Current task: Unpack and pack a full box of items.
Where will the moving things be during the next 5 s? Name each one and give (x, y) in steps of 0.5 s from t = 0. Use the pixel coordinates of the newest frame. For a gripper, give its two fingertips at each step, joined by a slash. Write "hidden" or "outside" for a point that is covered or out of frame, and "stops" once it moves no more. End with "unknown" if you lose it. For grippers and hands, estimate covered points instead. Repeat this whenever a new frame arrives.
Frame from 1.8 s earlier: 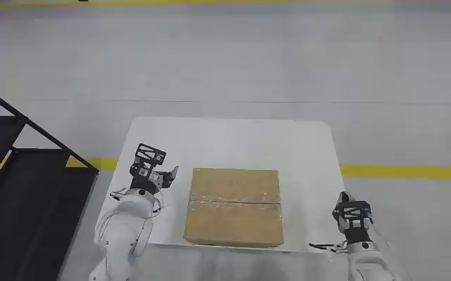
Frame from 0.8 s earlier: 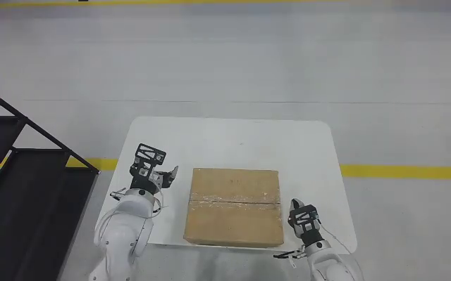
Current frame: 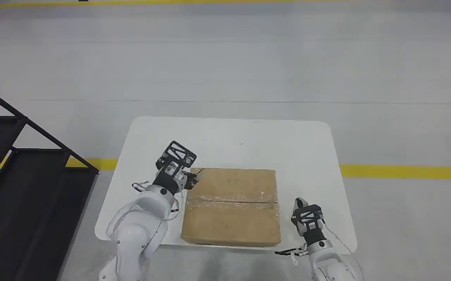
left gripper: (170, 155)/(204, 169) (214, 168)/(239, 200) (235, 172)/(260, 209) (258, 182)/(274, 216) (271, 187)/(280, 219) (270, 187)/(276, 215) (269, 188)/(274, 211) (267, 188)/(271, 203) (265, 189)/(268, 195) (264, 188)/(266, 191) (262, 184)/(264, 186)
right gripper: (297, 198)/(300, 198) (314, 200)/(316, 200) (318, 204)/(321, 204) (324, 205)/(326, 205) (326, 207)/(328, 207) (323, 207)/(326, 207) (322, 208)/(325, 208) (321, 208)/(324, 208) (320, 208)/(323, 208) (319, 207)/(322, 207) (317, 206)/(319, 206)

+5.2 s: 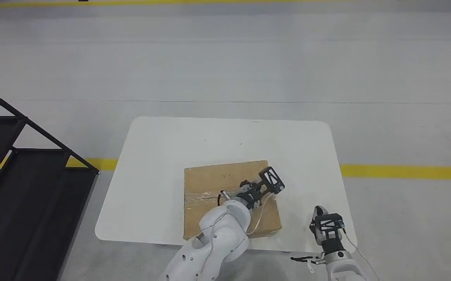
clear packing tape strip: (225, 195) (202, 190) (178, 183) (154, 184) (154, 196) (170, 215) (173, 219) stops
left gripper: (259, 181)/(261, 184) (221, 171)/(223, 172) (161, 163)/(164, 164) (116, 164)/(119, 164) (70, 164)/(92, 164) (23, 163)/(77, 164) (91, 153)/(140, 163) (194, 159)/(222, 188) (225, 166)/(242, 195) (219, 164)/(236, 192) (223, 169)/(237, 198)
right gripper: (316, 206)/(319, 206) (316, 201)/(319, 201) (311, 193)/(314, 193) (308, 191)/(311, 191) (307, 191)/(310, 191) (307, 193)/(310, 193) (308, 196)/(311, 195) (309, 198)/(312, 197) (314, 202)/(316, 202) stops

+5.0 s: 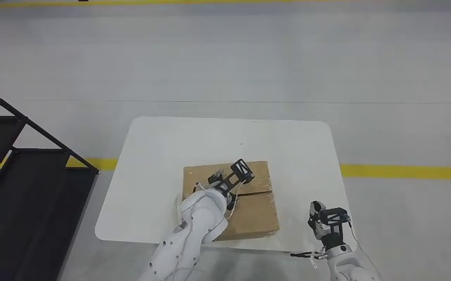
cardboard box: (228, 201) (227, 199) (225, 196) (224, 195) (223, 192) (222, 189) (226, 193) (235, 203) (243, 210) stops
clear packing tape strip: (174, 219) (174, 219) (173, 218) (173, 218) (173, 217) (174, 217) (177, 217) (183, 217) (189, 219) stops
left gripper: (223, 169)/(237, 198) (224, 170)/(235, 196) (227, 175)/(234, 192) (226, 174)/(234, 192) (226, 171)/(233, 189) (228, 172)/(232, 181) (232, 174)/(235, 179) (239, 177)/(241, 182) (248, 171)/(251, 176) (252, 158)/(256, 183) (254, 166)/(258, 198)
right gripper: (312, 202)/(315, 201) (313, 202)/(315, 201) (312, 202)/(314, 202) (310, 203)/(313, 202) (310, 203)/(313, 203) (311, 201)/(314, 201) (310, 198)/(312, 198) (301, 199)/(304, 198) (301, 200)/(304, 198) (303, 202)/(306, 201) (304, 205)/(307, 204)

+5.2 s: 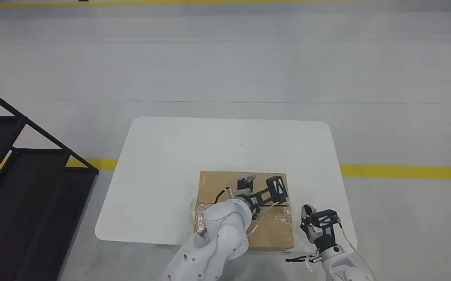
left gripper: (255, 176)/(259, 205) (255, 176)/(259, 202) (255, 176)/(259, 200) (256, 177)/(260, 195) (259, 180)/(261, 188) (259, 151)/(261, 172) (258, 122)/(260, 156) (247, 127)/(258, 159) (237, 132)/(256, 161) (220, 136)/(244, 164) (201, 140)/(230, 167)
right gripper: (304, 206)/(307, 205) (303, 205)/(306, 205) (303, 205)/(306, 204) (300, 205)/(303, 205) (292, 208)/(295, 207) (293, 209)/(296, 207) (294, 209)/(297, 208) (305, 206)/(308, 204) (316, 203)/(318, 200) (310, 203)/(312, 200) (299, 204)/(302, 201)

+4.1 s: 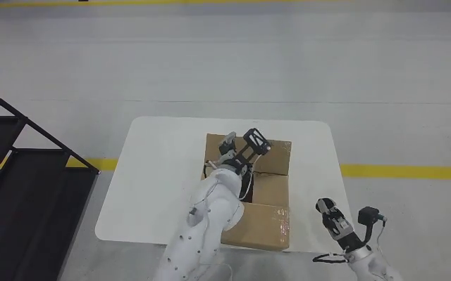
left gripper: (235, 133)/(256, 162) (216, 137)/(241, 165) (197, 141)/(227, 168) (182, 144)/(216, 170) stops
right gripper: (318, 202)/(321, 200) (307, 203)/(310, 200) (297, 204)/(300, 201) (288, 206)/(291, 202) (286, 211)/(289, 207) (285, 225)/(288, 221) (283, 222)/(286, 217) (284, 215)/(287, 210) (276, 222)/(279, 218) (274, 224)/(277, 221) (281, 207)/(283, 204)

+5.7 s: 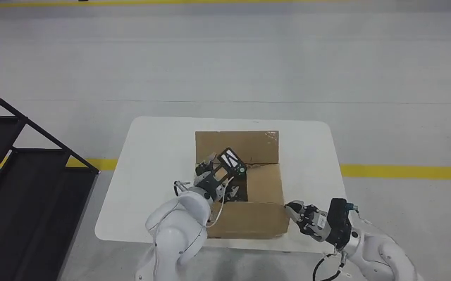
clear packing tape strip: (187, 210) (187, 211) (187, 211) (188, 211) (188, 211) (188, 211) (187, 212) (183, 212) (179, 213) (176, 211) (174, 209)
left gripper: (214, 153)/(238, 188) (228, 153)/(246, 189) (240, 163)/(250, 202) (245, 170)/(252, 210) (250, 177)/(255, 217) (243, 177)/(251, 218) (231, 175)/(244, 214) (224, 178)/(241, 211) (218, 181)/(237, 209) (215, 181)/(234, 207) (217, 183)/(228, 199)
right gripper: (284, 206)/(286, 204) (288, 207)/(290, 206) (290, 206)/(292, 204) (290, 205)/(292, 202) (290, 203)/(292, 199) (288, 210)/(291, 206) (286, 221)/(289, 217) (286, 222)/(289, 219) (286, 224)/(289, 220) (288, 222)/(291, 218) (295, 211)/(298, 207)

